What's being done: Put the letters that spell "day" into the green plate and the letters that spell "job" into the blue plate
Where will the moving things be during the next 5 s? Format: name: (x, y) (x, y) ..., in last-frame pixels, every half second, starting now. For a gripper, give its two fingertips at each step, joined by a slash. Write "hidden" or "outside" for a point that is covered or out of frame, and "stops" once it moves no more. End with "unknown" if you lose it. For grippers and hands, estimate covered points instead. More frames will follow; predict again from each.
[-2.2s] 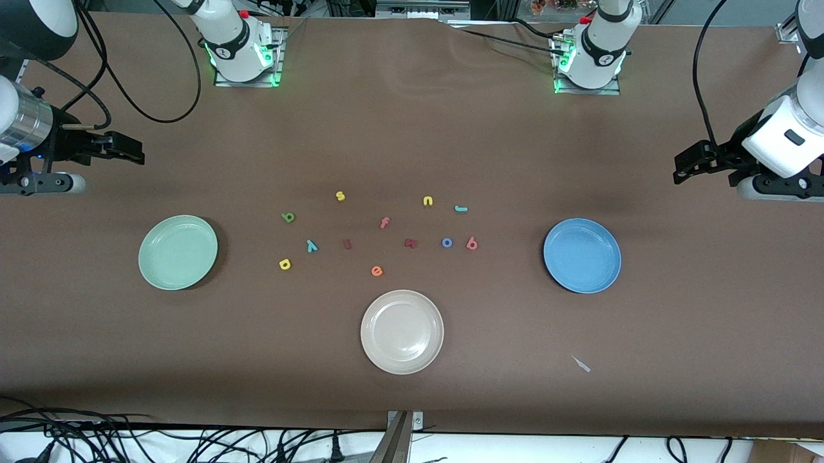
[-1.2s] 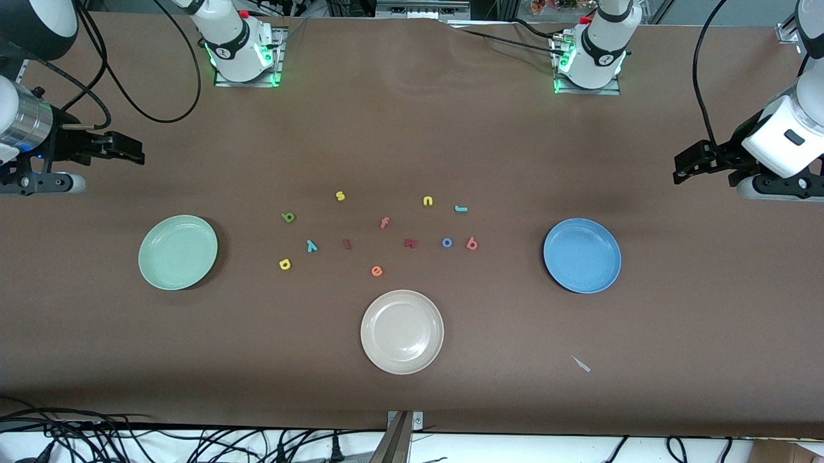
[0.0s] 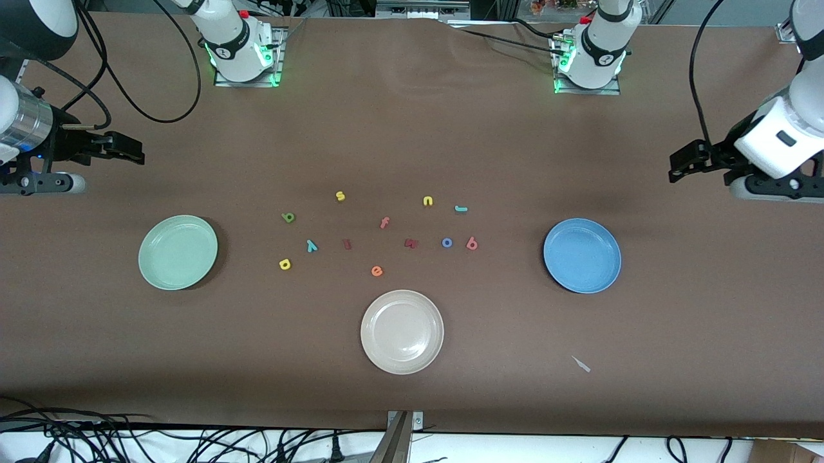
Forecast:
red letter b: (472, 243) (472, 243) hidden hidden hidden hidden hidden hidden hidden hidden (559, 251)
robot's left gripper: (672, 177)/(723, 180) (596, 200)/(640, 208) (493, 224)/(528, 239) (469, 238)/(500, 253) (463, 242)/(483, 252) (468, 244)/(480, 250) (478, 243)/(486, 247) (545, 254)/(553, 261) (561, 249)/(570, 260) (540, 240)/(565, 266) (466, 228)/(500, 243)
robot's right gripper: (92, 161)/(140, 160) (93, 161)/(141, 160) (100, 162)/(148, 160) (119, 168)/(165, 165) (160, 183)/(203, 181) (202, 193)/(242, 191) (240, 198)/(277, 197) (246, 198)/(282, 197) (262, 199)/(297, 194) (264, 208)/(298, 201) (269, 214)/(302, 204)

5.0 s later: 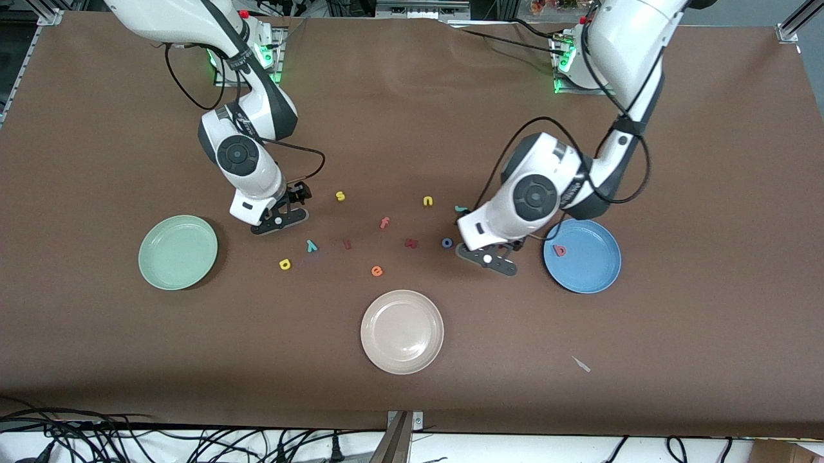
robot's left gripper: (468, 228)/(502, 243) (433, 243)/(466, 253) (434, 242)/(459, 250) (440, 242)/(458, 248) (451, 240)/(460, 243) (519, 241)/(529, 244) (572, 249)/(580, 254) (558, 244)/(580, 260) (506, 229)/(540, 238) (460, 221)/(491, 205) (460, 231)/(475, 202)
robot's right gripper: (269, 214)/(302, 204) (271, 219)/(301, 203) (272, 226)/(300, 208) (275, 226)/(296, 210) (278, 222)/(295, 210) (280, 221)/(294, 210) (281, 221)/(293, 212) stops

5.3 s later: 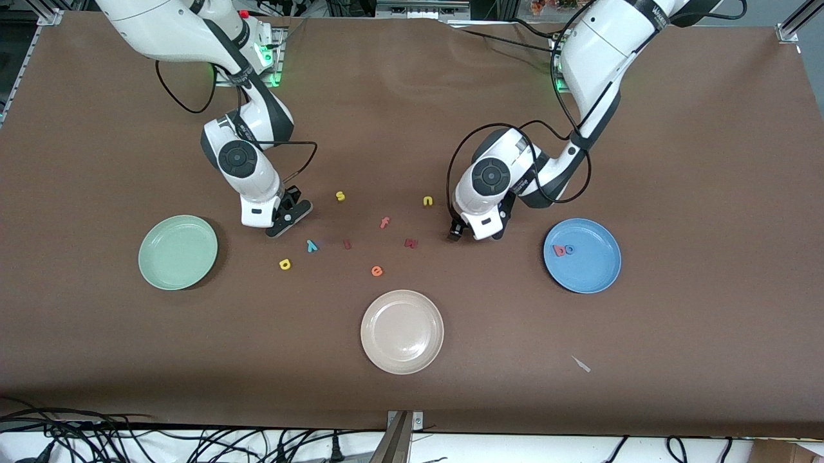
green letter d: hidden hidden hidden (209, 239) (199, 244) (192, 248) hidden hidden (191, 250) stops
robot's left gripper: (452, 231)/(463, 203) (457, 214)/(464, 196) (457, 217)/(463, 200) (461, 223)/(467, 205) (462, 223)/(467, 205) (463, 221)/(468, 204) (462, 215)/(464, 208) (458, 211)/(460, 208) (484, 217)/(485, 213) (547, 239)/(550, 236) (584, 256)/(587, 254)
robot's right gripper: (286, 218)/(289, 216) (280, 221)/(283, 218) (254, 229)/(258, 228) (217, 235)/(221, 233) (194, 241)/(199, 240) (184, 251)/(210, 242) (208, 249)/(243, 242) (247, 249)/(282, 250) (266, 256)/(299, 258) (271, 259)/(303, 262) (272, 262)/(299, 263)

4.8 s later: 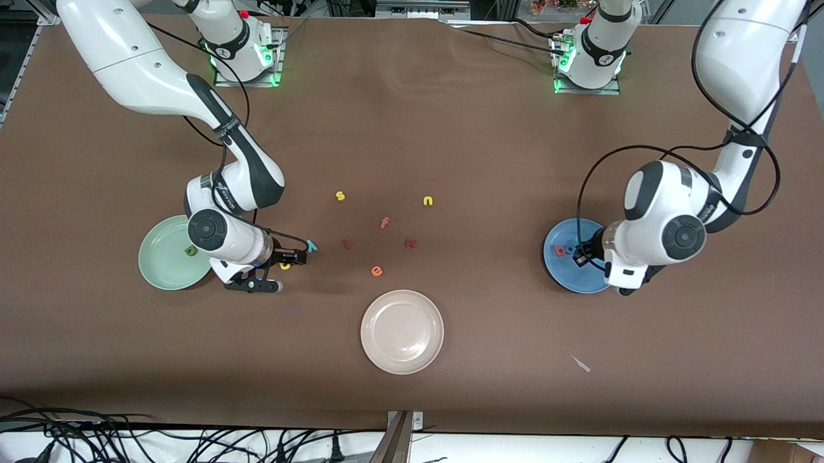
robot's left gripper: (577, 247)/(580, 245) (585, 261)/(594, 256) (569, 268)/(602, 254) (590, 238)/(633, 231) (622, 211)/(673, 212) (681, 167)/(736, 171) (698, 149)/(747, 150) (695, 151)/(743, 152) (691, 150)/(740, 152) (692, 150)/(740, 151) (687, 159)/(735, 161)
robot's right gripper: (272, 260)/(302, 262) (273, 262)/(296, 263) (275, 264)/(295, 264) (276, 264)/(293, 264) (277, 266)/(294, 266) (278, 267)/(294, 267) (279, 268)/(292, 268) (280, 269)/(291, 269) (281, 270)/(292, 270) (261, 267)/(272, 265) (221, 255)/(233, 252)

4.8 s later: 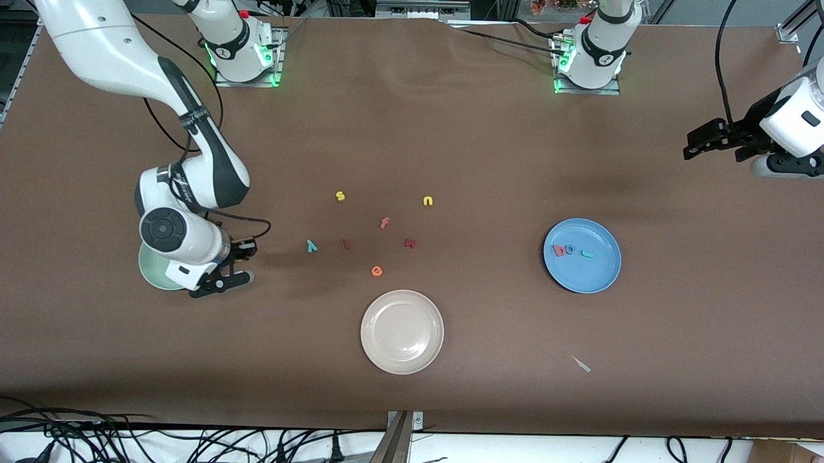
robot's left gripper: (687, 154)/(734, 156) (685, 165)/(733, 166) (679, 165)/(728, 166) (670, 162)/(718, 164) (673, 163)/(722, 164) stops
robot's right gripper: (235, 262)/(247, 258) (195, 251)/(206, 246) (186, 250)/(205, 240) (199, 247)/(233, 234) (236, 245)/(270, 235) (278, 243)/(311, 235) (291, 247)/(323, 239) (300, 247)/(328, 239) (303, 251)/(324, 244) (307, 251)/(322, 246) (310, 251)/(319, 248)

